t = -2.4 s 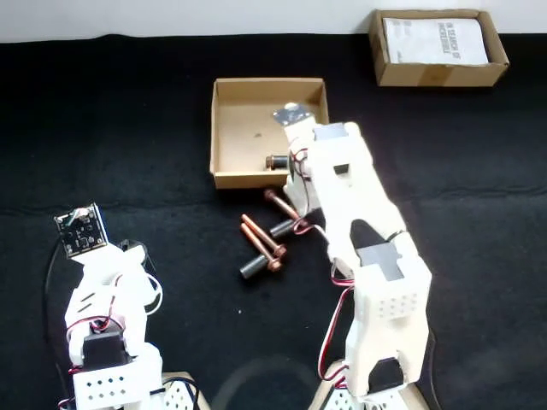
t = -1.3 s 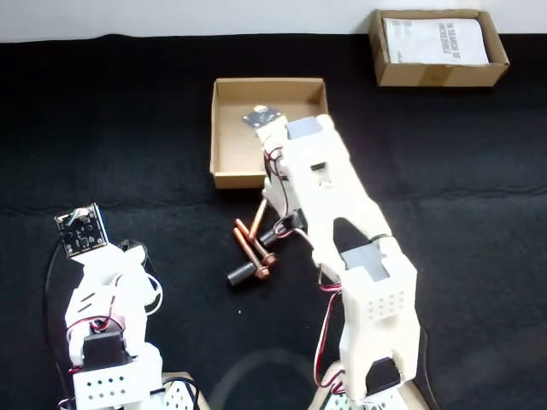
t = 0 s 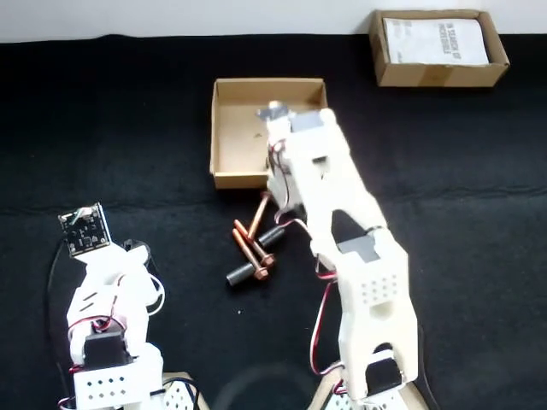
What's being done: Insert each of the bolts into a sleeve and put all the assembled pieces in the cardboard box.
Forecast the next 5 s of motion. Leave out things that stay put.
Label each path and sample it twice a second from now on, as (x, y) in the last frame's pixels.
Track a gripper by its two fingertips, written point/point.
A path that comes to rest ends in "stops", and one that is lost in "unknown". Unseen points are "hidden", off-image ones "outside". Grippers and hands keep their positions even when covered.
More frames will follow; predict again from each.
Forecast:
copper bolt: (260, 214) (260, 214) (260, 214) (260, 214) (260, 214) (260, 214) (263, 215) (267, 183) (251, 162) (261, 186) (315, 183)
dark grey sleeve: hidden hidden (345, 219) (421, 246) hidden hidden hidden (427, 229) (366, 220) (352, 219) (349, 220)
left gripper: (127, 241)/(133, 241) (131, 245)/(137, 244) (141, 198)/(157, 197) (223, 185)/(244, 187) (245, 191)/(267, 195) (251, 203)/(273, 208) (262, 206)/(271, 208) (265, 172)/(274, 174) (244, 153)/(259, 159) (255, 175)/(270, 184) (313, 167)/(327, 178)
right gripper: (291, 208)/(305, 202) (334, 141)/(353, 139) (334, 222)/(356, 220) (411, 244)/(430, 249) (433, 250)/(451, 256) (441, 251)/(458, 257) (443, 250)/(460, 256) (416, 221)/(438, 229) (355, 216)/(376, 221) (340, 215)/(362, 220) (330, 219)/(351, 221)

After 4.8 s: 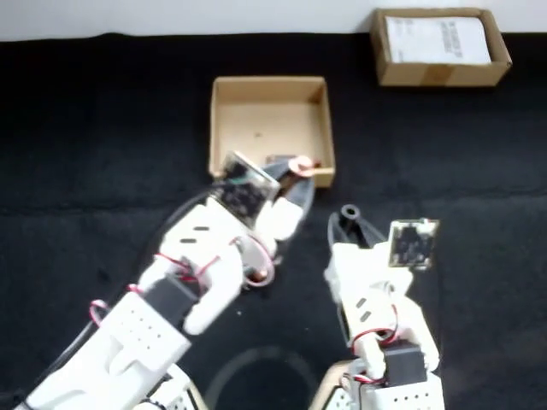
copper bolt: (297, 181) (344, 186) (343, 189) (337, 188) (330, 187) (329, 207) (328, 223) (328, 223) hidden hidden hidden
dark grey sleeve: (349, 220) hidden hidden hidden hidden hidden (328, 223) (328, 223) hidden hidden hidden
left gripper: (292, 166)/(306, 176) (345, 169)/(359, 181) (345, 173)/(358, 185) (336, 172)/(350, 183) (327, 171)/(340, 181) (322, 182)/(342, 197) (299, 201)/(318, 217) (244, 215)/(251, 222) (179, 213)/(185, 217) (127, 214)/(133, 215) (128, 227)/(135, 228)
right gripper: (338, 216)/(359, 220) (320, 223)/(339, 223) (315, 225)/(335, 225) (316, 225)/(335, 225) (319, 223)/(338, 224) (319, 223)/(338, 224) (318, 222)/(338, 222) (312, 209)/(330, 206) (299, 178)/(309, 169) (288, 154)/(293, 141) (285, 160)/(297, 147)

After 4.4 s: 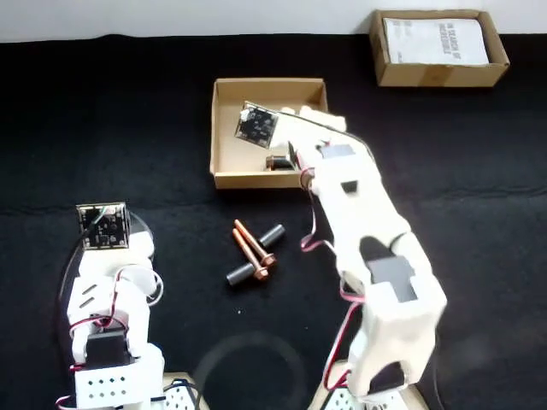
dark grey sleeve: (271, 237) (271, 237) (271, 237) (271, 237) (271, 237) hidden hidden hidden (427, 214) hidden hidden
left gripper: (127, 212)/(132, 213) (128, 224)/(134, 225) (129, 237)/(136, 237) (129, 237)/(136, 237) (129, 237)/(136, 237) (129, 237)/(136, 237) (129, 237)/(136, 237) (126, 240)/(133, 240) (144, 239)/(153, 240) (184, 224)/(193, 232) (233, 222)/(238, 238)
right gripper: (288, 153)/(292, 140) (285, 159)/(297, 146) (283, 165)/(301, 152) (282, 214)/(281, 191) (277, 233)/(271, 211) (271, 243)/(263, 227) (268, 231)/(260, 217) (323, 144)/(332, 130) (389, 186)/(409, 179) (481, 260)/(499, 265) (516, 298)/(531, 308)

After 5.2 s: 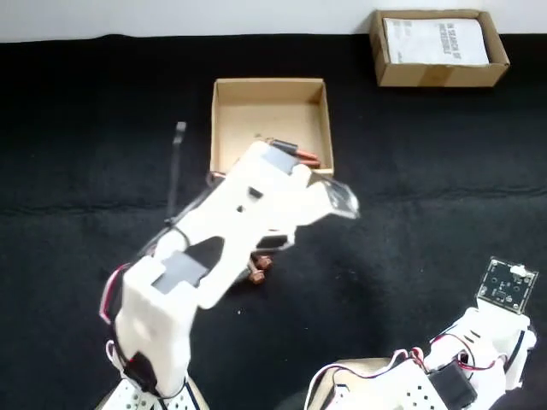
copper bolt: (252, 245) hidden hidden hidden hidden hidden hidden hidden (205, 36) (224, 62) (255, 106)
dark grey sleeve: hidden hidden hidden hidden hidden (515, 299) (516, 296) (450, 265) (384, 235) (348, 223) (330, 223)
left gripper: (253, 227)/(255, 246) (258, 230)/(255, 244) (262, 232)/(256, 242) (268, 224)/(262, 233) (273, 212)/(268, 221) (276, 206)/(271, 215) (273, 208)/(268, 216) (240, 131)/(245, 140) (206, 55)/(223, 63) (213, 51)/(233, 58) (246, 95)/(263, 102)
right gripper: (509, 305)/(525, 315) (509, 303)/(525, 314) (508, 301)/(526, 312) (507, 299)/(525, 309) (506, 296)/(524, 305) (506, 294)/(525, 302) (507, 294)/(526, 301) (441, 263)/(461, 269) (374, 232)/(395, 237) (337, 220)/(359, 224) (319, 222)/(341, 223)

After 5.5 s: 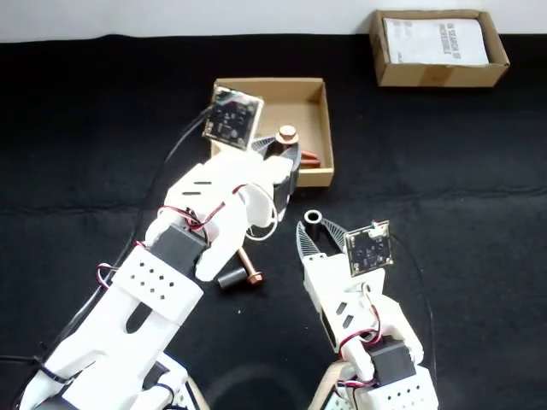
copper bolt: (285, 150) (294, 164) (303, 178) (311, 180) (319, 183) (319, 183) (318, 182) (316, 186) (314, 192) (312, 197) (314, 225)
left gripper: (279, 139)/(294, 145) (288, 153)/(303, 159) (297, 167)/(312, 173) (306, 169)/(321, 175) (315, 171)/(330, 177) (316, 170)/(331, 177) (315, 169)/(329, 176) (312, 174)/(327, 181) (308, 180)/(324, 186) (305, 185)/(320, 192) (309, 222)/(337, 238)

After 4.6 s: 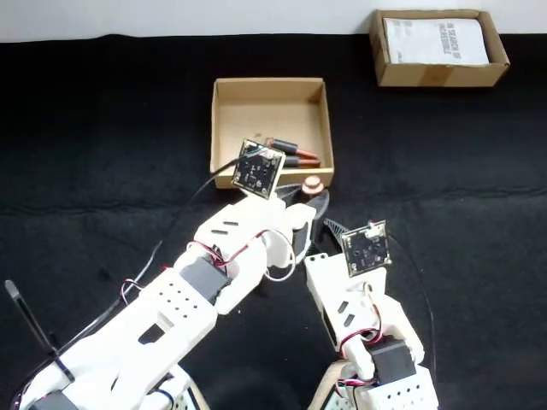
copper bolt: (312, 200) (315, 219) (319, 184) hidden hidden hidden hidden (295, 130) (295, 136) stops
dark grey sleeve: (313, 224) (314, 217) (318, 184) hidden hidden hidden hidden (288, 129) (288, 134) stops
left gripper: (302, 185)/(327, 192) (298, 220)/(323, 234) (246, 207)/(254, 211) (146, 209)/(154, 210) (96, 242)/(103, 241) (105, 250)/(113, 248) (104, 248)/(112, 247) stops
right gripper: (303, 223)/(324, 220) (303, 216)/(325, 214) (306, 183)/(329, 181) (290, 149)/(303, 139) (288, 149)/(292, 134) (285, 151)/(295, 133) (261, 207)/(272, 188) (233, 280)/(233, 257) (234, 284)/(230, 261) (234, 287)/(227, 265) (234, 285)/(227, 268)

